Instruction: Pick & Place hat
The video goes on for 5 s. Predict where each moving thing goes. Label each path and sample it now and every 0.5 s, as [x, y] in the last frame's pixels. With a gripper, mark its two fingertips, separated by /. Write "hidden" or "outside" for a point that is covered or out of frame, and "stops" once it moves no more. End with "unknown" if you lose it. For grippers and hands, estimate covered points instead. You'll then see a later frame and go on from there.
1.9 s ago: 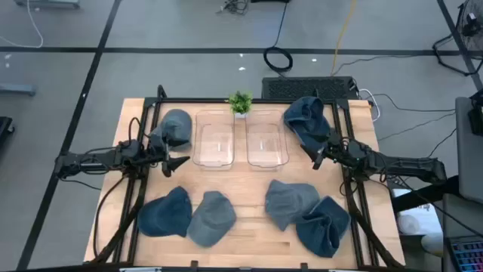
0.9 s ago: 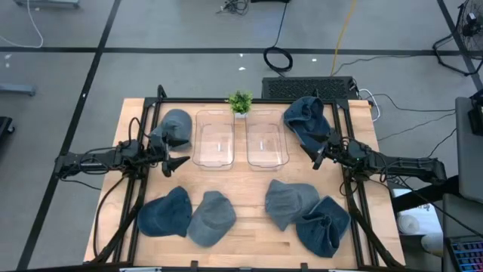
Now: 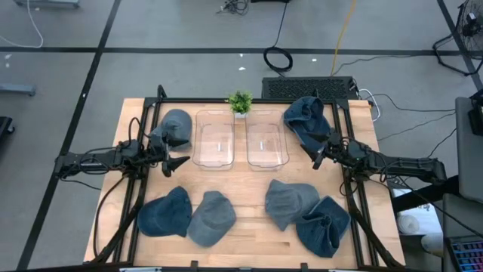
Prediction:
robot's right gripper: [299, 147]/[305, 137] [301, 141]/[309, 128] [303, 134]/[311, 120] [307, 122]/[316, 108] [308, 110]/[318, 95] [297, 109]/[309, 93] [290, 119]/[301, 103] [293, 146]/[300, 129] [307, 170]/[311, 153] [306, 172]/[310, 154] [300, 140]/[311, 125]

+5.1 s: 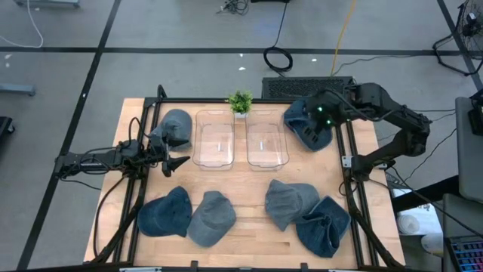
robot's right gripper: [300, 132]/[313, 119] [309, 130]/[323, 119] [303, 130]/[317, 119] [298, 127]/[312, 116] [298, 134]/[311, 123] [297, 140]/[310, 131] [296, 148]/[308, 139] [302, 144]/[304, 142] [307, 143]/[307, 143] stops

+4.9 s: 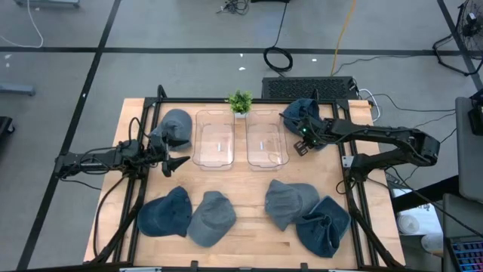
dark blue baseball cap: [306, 123] [303, 122] [303, 116] [302, 105] [295, 76] [285, 55] [271, 64] [254, 84] [250, 77] [232, 85] [215, 106]
robot's right gripper: [306, 141]/[306, 141] [305, 138]/[305, 138] [306, 131]/[306, 131] [304, 124]/[305, 124] [301, 97]/[301, 97] [293, 86]/[293, 86] [287, 93]/[287, 93] [279, 109]/[279, 109] [276, 102]/[276, 102] [261, 112]/[261, 112] [246, 134]/[246, 134]

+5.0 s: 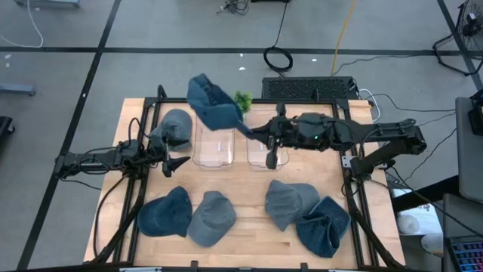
dark blue baseball cap: [215, 106] [206, 118] [207, 117] [207, 117] [208, 118] [219, 116] [232, 116] [238, 127] [242, 133] [243, 135] [239, 129]
robot's left gripper: [189, 142]/[190, 158] [189, 141]/[190, 156] [189, 143]/[189, 154] [189, 143]/[188, 155] [182, 133]/[180, 147] [177, 117]/[177, 136] [190, 101]/[193, 125] [199, 90]/[202, 118] [216, 112]/[213, 140] [225, 117]/[223, 143] [221, 138]/[220, 142]
robot's right gripper: [246, 134]/[246, 134] [237, 146]/[237, 146] [237, 146]/[237, 146] [237, 146]/[237, 146] [240, 145]/[240, 145] [249, 144]/[249, 144] [267, 137]/[267, 137] [276, 143]/[276, 143] [276, 149]/[276, 149] [276, 150]/[276, 150] [275, 144]/[275, 144]

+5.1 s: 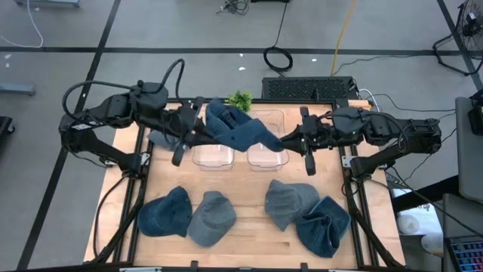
dark blue baseball cap: [239, 127] [224, 134] [190, 129] [184, 136] [194, 127] [201, 120] [208, 119] [212, 120] [214, 122] stops
robot's left gripper: [220, 140]/[220, 141] [200, 125]/[200, 125] [180, 117]/[180, 117] [190, 121]/[190, 121] [195, 119]/[195, 119] [200, 108]/[200, 108] [208, 105]/[208, 105] [208, 104]/[208, 104] [210, 100]/[210, 100] [216, 114]/[216, 114] [217, 111]/[216, 113]
robot's right gripper: [275, 144]/[275, 144] [275, 137]/[275, 131] [273, 136]/[279, 116] [275, 115]/[286, 95] [272, 128]/[279, 106] [267, 133]/[273, 111] [267, 133]/[273, 111] [267, 133]/[273, 111] [269, 128]/[277, 107] stops

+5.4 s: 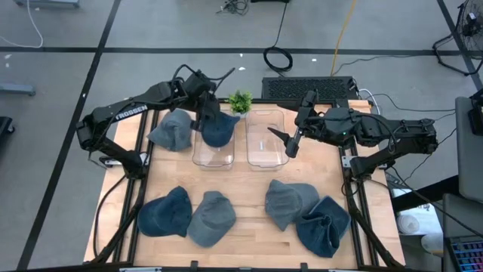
robot's left gripper: [217, 105]/[215, 114] [212, 88]/[213, 104] [199, 91]/[204, 109] [182, 97]/[182, 115] [175, 107]/[174, 123] stops
robot's right gripper: [268, 128]/[277, 106] [269, 126]/[278, 105] [272, 127]/[281, 106] [272, 131]/[282, 112] [269, 134]/[279, 116] [286, 170]/[291, 153] [317, 210]/[316, 191] [328, 211]/[321, 190] [320, 217]/[309, 199] [326, 218]/[313, 204] [326, 221]/[313, 208]

